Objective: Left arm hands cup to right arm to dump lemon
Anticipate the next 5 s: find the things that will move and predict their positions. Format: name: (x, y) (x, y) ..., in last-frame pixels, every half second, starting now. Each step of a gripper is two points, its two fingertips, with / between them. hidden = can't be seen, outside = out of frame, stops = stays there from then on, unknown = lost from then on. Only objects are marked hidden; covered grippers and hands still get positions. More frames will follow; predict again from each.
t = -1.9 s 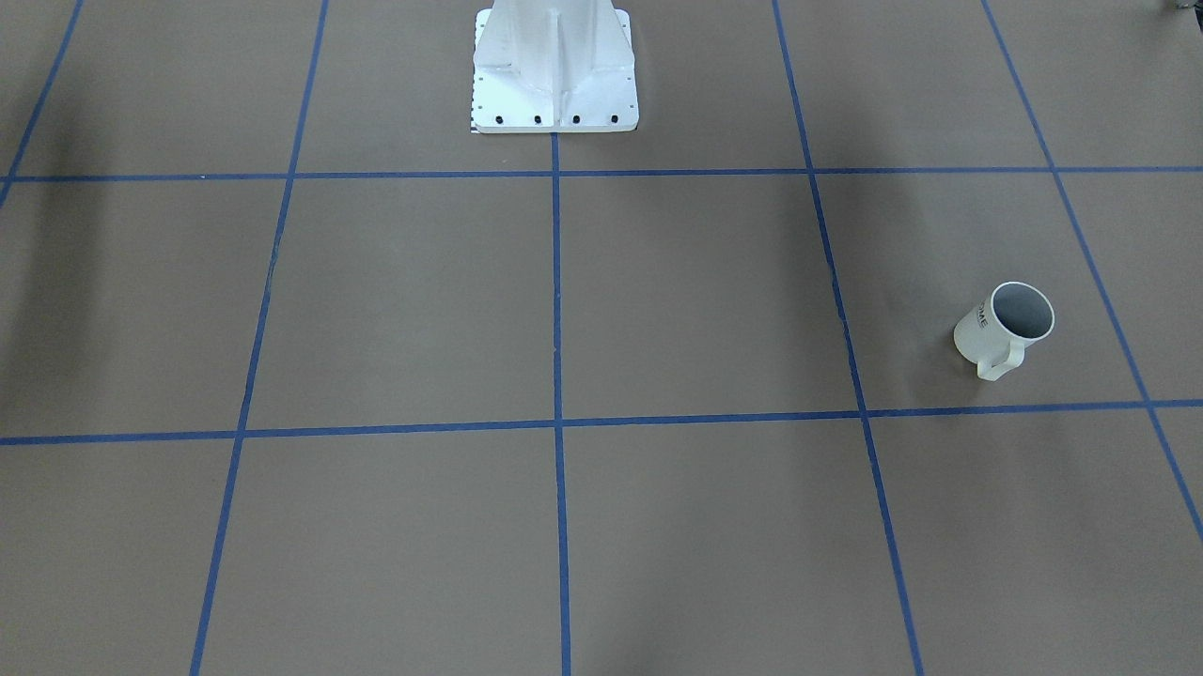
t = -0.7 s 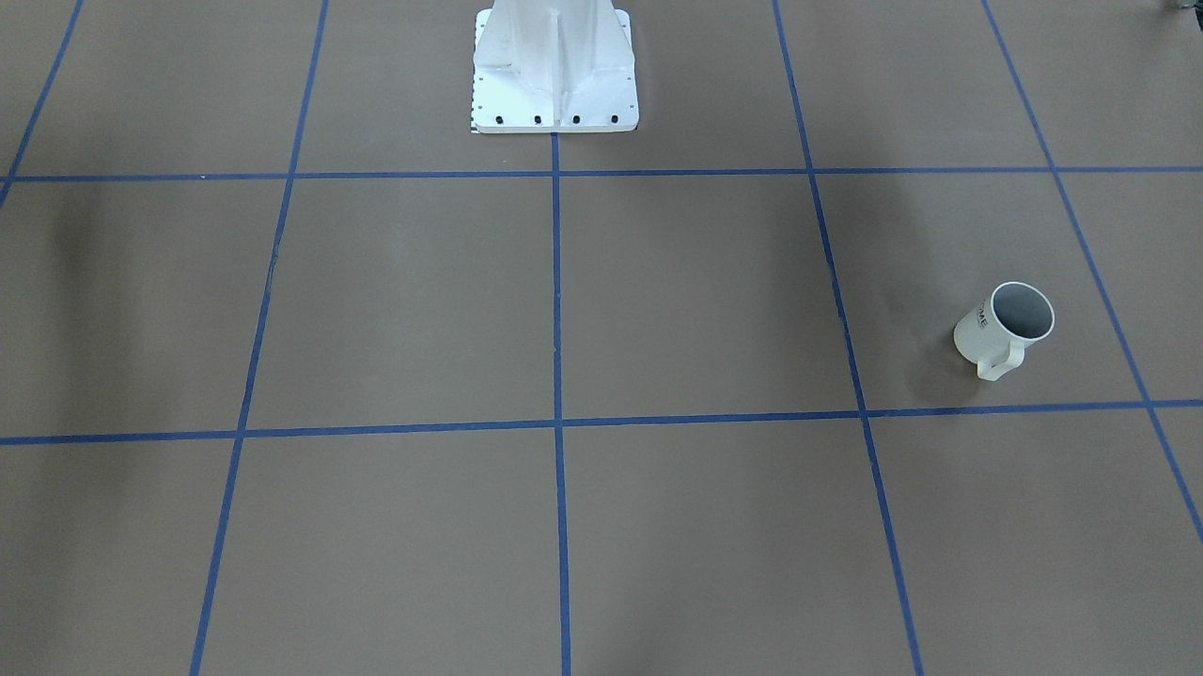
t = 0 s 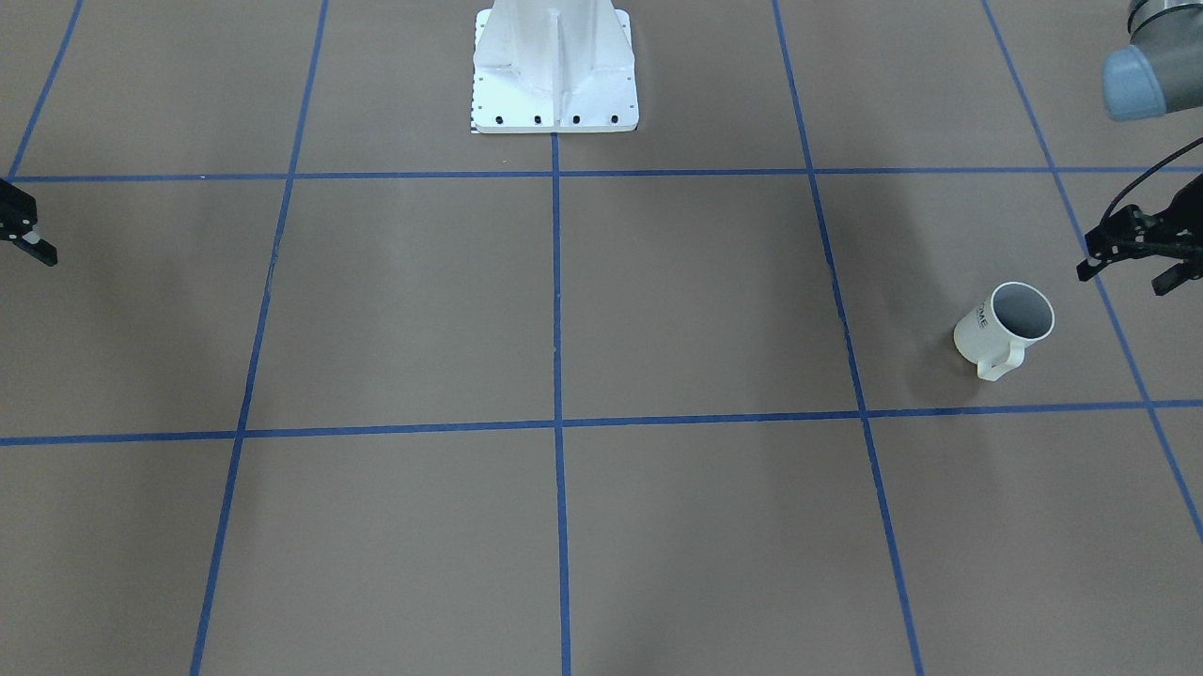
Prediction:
white mug: (1004, 329) (1004, 329) (1003, 328) (1000, 325) (989, 324) (951, 327) (914, 330) (819, 320) (722, 309) (628, 298) (605, 283)
yellow-green lemon: hidden hidden hidden hidden hidden hidden hidden hidden hidden (621, 303) (598, 289)
robot's left gripper: (1151, 291)/(1081, 277) (1109, 312)/(1044, 306) (1083, 313)/(1032, 309) (1056, 313)/(1027, 311) (1036, 310)/(1034, 310) (1025, 293)/(1023, 293) (952, 298)/(951, 299) (793, 270)/(791, 271) (695, 263)/(694, 264) (664, 259)/(662, 260) (638, 247)/(636, 248)
robot's right gripper: (56, 262)/outside (155, 299)/(66, 335) (173, 303)/(85, 338) (179, 302)/(92, 338) (178, 309)/(89, 346) (201, 339)/(111, 383) (307, 361)/(214, 413) (443, 358)/(365, 405) (545, 311)/(481, 355) (594, 271)/(532, 312) (597, 268)/(535, 308)

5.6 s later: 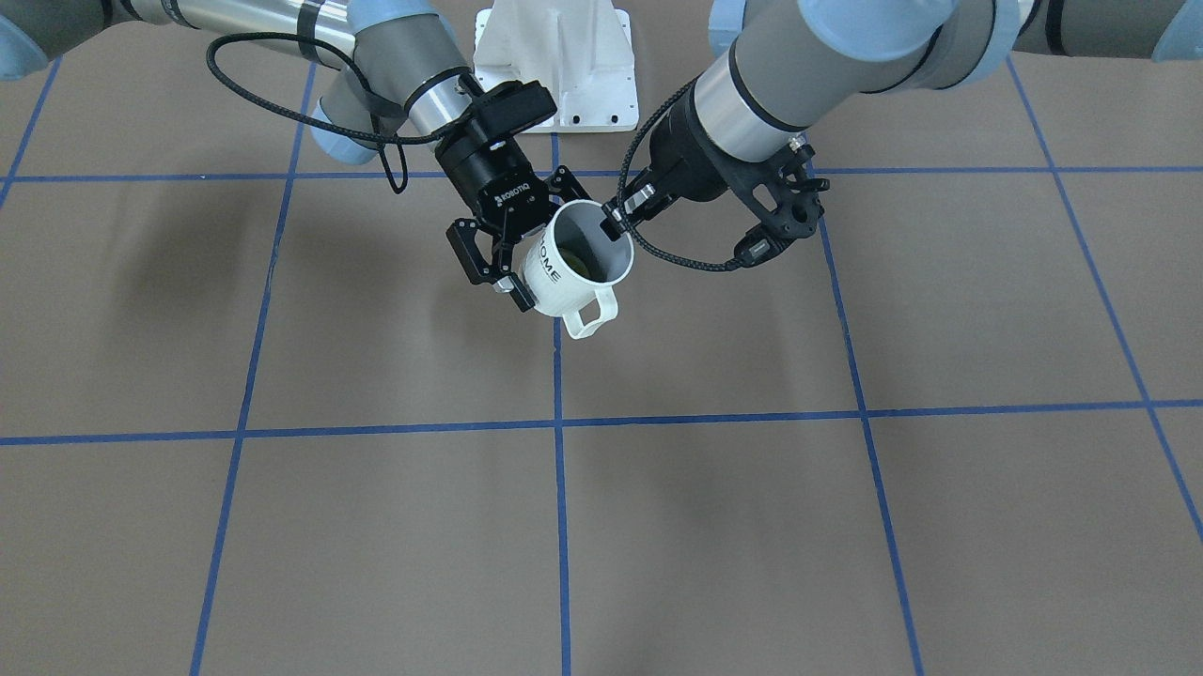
white mug: (575, 265) (569, 260) (548, 263) (525, 268) (482, 290) (373, 353) (211, 333) (109, 321) hidden hidden hidden
yellow-green lemon: (570, 270) (563, 266) (543, 270) (521, 275) (479, 297) (374, 357) (222, 337) (126, 325) hidden hidden hidden
robot's left gripper: (614, 229)/(611, 231) (602, 220)/(600, 222) (598, 218)/(594, 221) (649, 216)/(599, 240) (761, 251)/(699, 270) (913, 281)/(849, 276) (1090, 299)/(1016, 279) (1162, 292)/(1085, 270) (1168, 286)/(1091, 264) stops
robot's right gripper: (596, 269)/(534, 309) (596, 269)/(534, 309) (594, 275)/(538, 310) (577, 279)/(521, 314) (525, 301)/(460, 335) (417, 366)/(340, 407) (265, 366)/(174, 405) (130, 308)/(42, 343) (2, 248)/outside outside outside

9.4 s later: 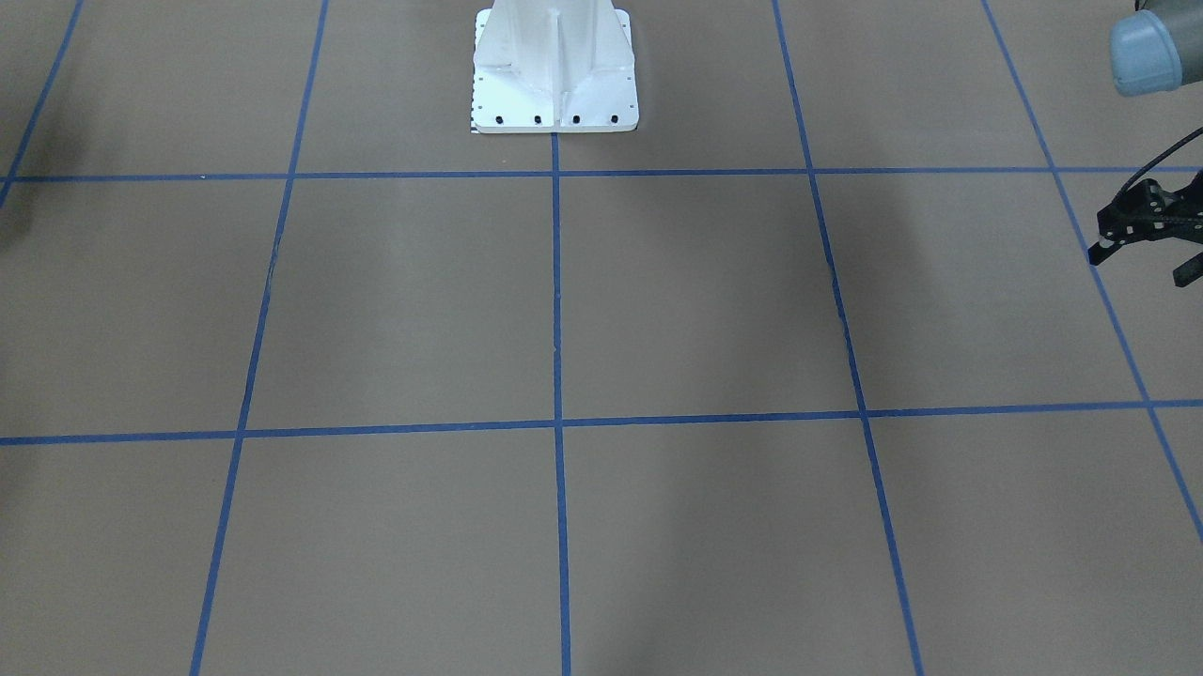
white mug: hidden hidden hidden (145, 438) (268, 421) (416, 400) (539, 379) (577, 353) (587, 343) (591, 338) (594, 334)
robot's left gripper: (1172, 281)/(1094, 260) (1169, 273)/(1092, 252) (1152, 267)/(1077, 249) (1094, 264)/(1028, 254) (967, 270)/(903, 271) (824, 274)/(757, 285) (755, 288)/(687, 304) (708, 288)/(640, 307) (676, 287)/(612, 305) (656, 300)/(615, 313) (649, 305)/(617, 314)
robot's right gripper: outside outside (48, 344)/outside (190, 424)/(111, 475) (373, 443)/(296, 485) (506, 425)/(434, 456) (567, 394)/(499, 421) (601, 368)/(537, 393) (614, 359)/(551, 383) stops

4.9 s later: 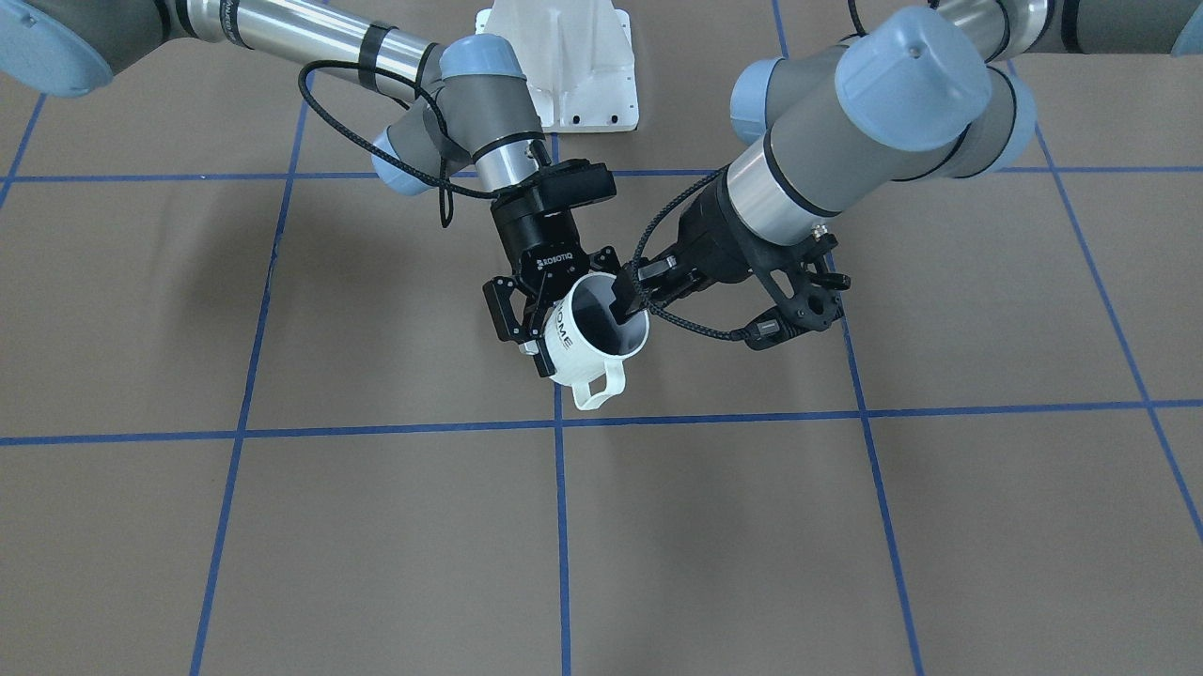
white mug: (594, 334) (593, 333) (591, 332) (590, 330) (590, 330) (601, 335) (630, 347) (692, 347) (811, 325) (925, 309) (959, 306)
robot's left gripper: (650, 304)/(616, 314) (643, 306)/(620, 312) (638, 307)/(622, 311) (631, 309)/(628, 310) (632, 309)/(629, 310) (633, 311)/(630, 312) (656, 328)/(653, 329) (717, 328)/(714, 329) (837, 307)/(834, 308) (971, 297)/(968, 297) (1009, 296)/(1006, 295)
robot's right gripper: (616, 353)/(554, 377) (614, 354)/(552, 377) (615, 348)/(553, 372) (607, 326)/(541, 351) (607, 288)/(540, 310) (604, 211)/(528, 237) (540, 262)/(451, 294) (409, 369)/(314, 407) (226, 411)/(123, 454) (112, 413)/(2, 456) (22, 398)/outside

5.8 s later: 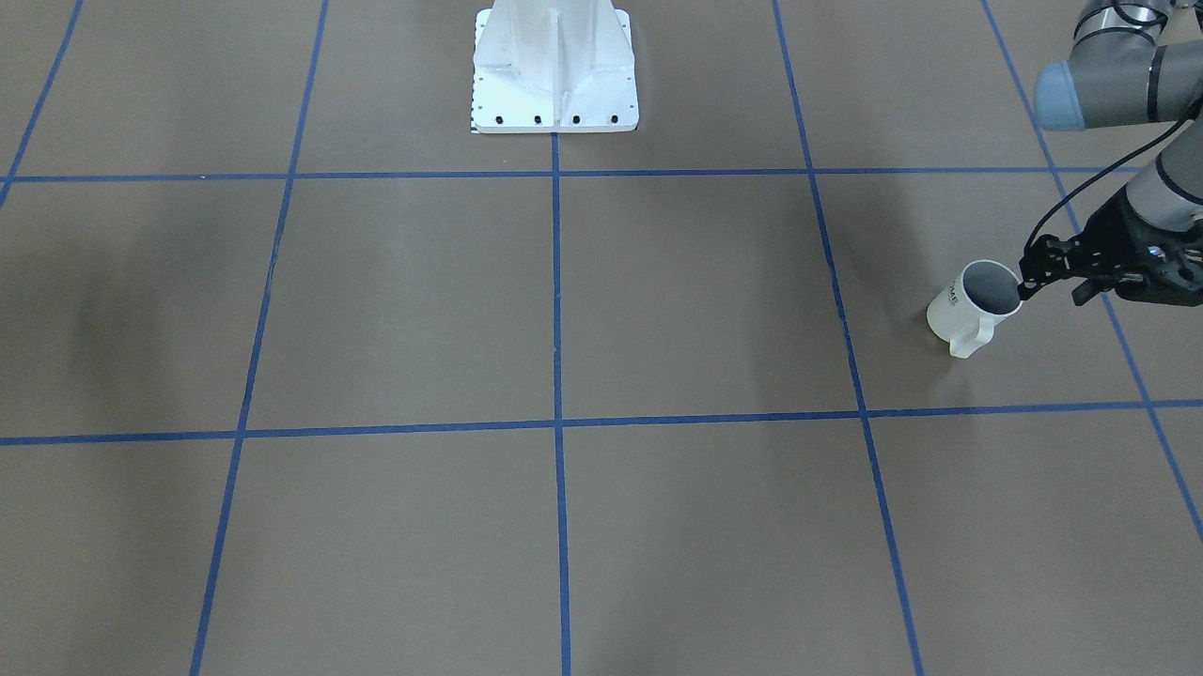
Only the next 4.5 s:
robot's left gripper: (1064, 300)/(1024, 295) outside/(1135, 271) outside outside stops

